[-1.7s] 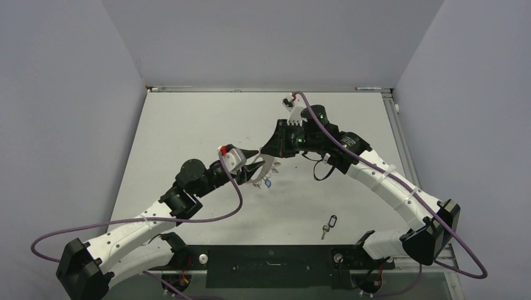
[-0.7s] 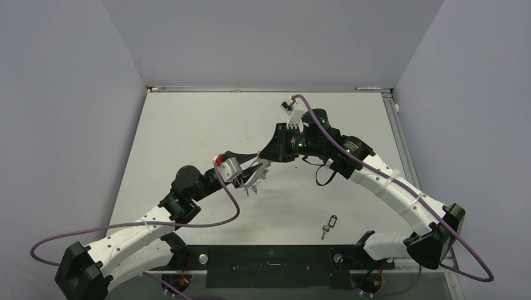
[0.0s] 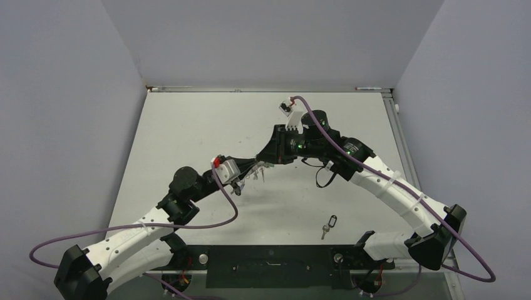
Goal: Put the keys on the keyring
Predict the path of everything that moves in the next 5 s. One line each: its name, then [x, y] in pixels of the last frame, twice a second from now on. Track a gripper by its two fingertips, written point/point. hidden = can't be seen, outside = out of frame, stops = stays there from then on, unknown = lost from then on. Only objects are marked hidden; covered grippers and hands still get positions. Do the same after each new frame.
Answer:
large metal keyring with tagged keys: [251, 172] [247, 170] [243, 168] [242, 168] [241, 170] [242, 176] stops
robot's left gripper: [258, 158]/[259, 160] [256, 161]/[257, 163] [247, 152]/[249, 153] [246, 152]/[247, 153] [245, 156]/[246, 158] [247, 168]/[248, 170] [248, 173]/[248, 175] stops
robot's right gripper: [257, 157]/[260, 156] [254, 153]/[265, 149] [253, 164]/[261, 159] [247, 158]/[255, 156] [246, 153]/[254, 151] [269, 137]/[275, 134] [260, 165]/[265, 161] [248, 177]/[253, 174] [248, 176]/[253, 173] [249, 178]/[255, 176] [248, 180]/[251, 179]

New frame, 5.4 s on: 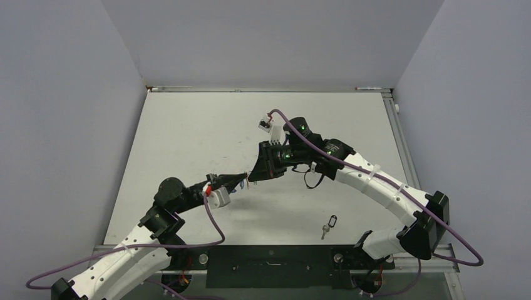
robot's left gripper: [247, 173]/[248, 175] [246, 171]/[247, 173] [243, 164]/[244, 165] [242, 165]/[244, 166] [249, 173]/[250, 175] [251, 178]/[252, 180] [252, 179]/[253, 181] [252, 180]/[253, 182] [252, 180]/[253, 182] [251, 176]/[252, 178] [251, 175]/[252, 177]
robot's right gripper: [249, 179]/[251, 178] [245, 178]/[247, 177] [239, 169]/[241, 169] [236, 172]/[247, 169] [255, 156]/[262, 148] [252, 174]/[257, 169] [250, 179]/[254, 176] [250, 181]/[253, 178] [251, 180]/[253, 178] [256, 166]/[258, 165] [256, 166]/[263, 160]

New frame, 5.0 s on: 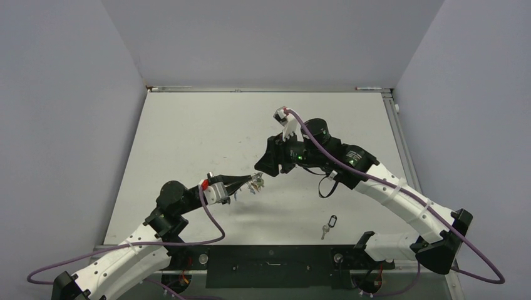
large metal keyring with tagged keys: [244, 183] [244, 184] [244, 184] [245, 185] [245, 184] [244, 182] [245, 182] [246, 188] [249, 198] stops
robot's left gripper: [251, 175]/[252, 177] [251, 176]/[252, 178] [251, 177]/[252, 179] [251, 178]/[252, 180] [251, 176]/[252, 178] [251, 173]/[252, 175] [252, 175]/[252, 177] [254, 181]/[254, 183] [255, 194]/[256, 196] stops
robot's right gripper: [255, 167]/[264, 160] [252, 182]/[258, 170] [249, 183]/[254, 171] [251, 178]/[252, 175] [251, 175]/[252, 172] [252, 171]/[254, 168] [257, 159]/[259, 157] [250, 172]/[262, 147] [257, 198]/[260, 180] [255, 198]/[256, 187] [258, 200]/[260, 186]

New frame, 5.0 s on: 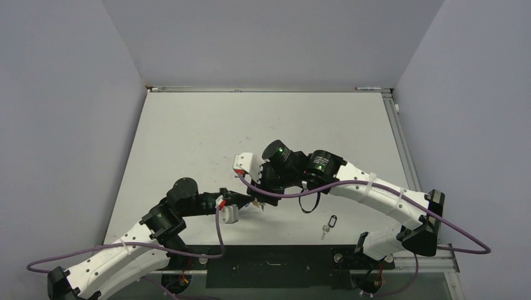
robot's right gripper: [258, 199]/[260, 186] [258, 199]/[259, 190] [258, 200]/[259, 190] [257, 198]/[258, 195] [262, 177]/[263, 174] [262, 190]/[267, 171] [259, 199]/[262, 182] [258, 199]/[261, 187] [258, 199]/[259, 192] [258, 200]/[258, 197] [259, 191]/[260, 189]

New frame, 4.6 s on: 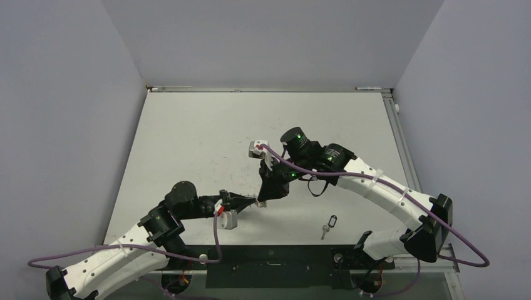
large metal keyring with tagged keys: [248, 201] [248, 196] [256, 199] [265, 192] [263, 178] stops
robot's left gripper: [256, 198]/[256, 200] [255, 192]/[256, 194] [252, 180]/[255, 190] [249, 176]/[253, 187] [232, 158]/[243, 170] [227, 141]/[242, 144] [248, 143]/[261, 146] [252, 153]/[260, 155] [252, 158]/[258, 160] stops
robot's right gripper: [258, 200]/[258, 198] [259, 189]/[260, 187] [257, 179]/[258, 177] [254, 177]/[255, 174] [261, 169]/[272, 161] [284, 156]/[300, 157] [308, 149]/[325, 153] [310, 152]/[327, 156] stops

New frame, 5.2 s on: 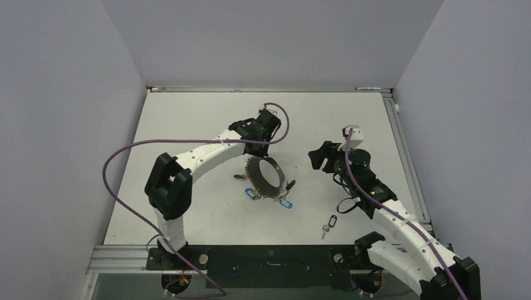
large metal keyring with tagged keys: [265, 177] [260, 163] [256, 180] [254, 193] stops
robot's left gripper: [257, 153]/[259, 153] [257, 147]/[258, 148] [251, 166]/[252, 168] [253, 173]/[254, 175] [254, 174]/[255, 175] [255, 174]/[256, 176] [256, 173]/[256, 175] [257, 172]/[258, 174] [256, 172]/[257, 174] [256, 171]/[257, 173] [252, 162]/[257, 179]
robot's right gripper: [310, 152]/[325, 152] [298, 150]/[309, 143] [269, 182]/[270, 170] [256, 188]/[255, 178] [255, 185]/[254, 178] [252, 183]/[252, 176] [253, 181]/[252, 177] [254, 180]/[253, 174] [254, 181]/[253, 172] [254, 178]/[254, 175] [256, 178]/[255, 175]

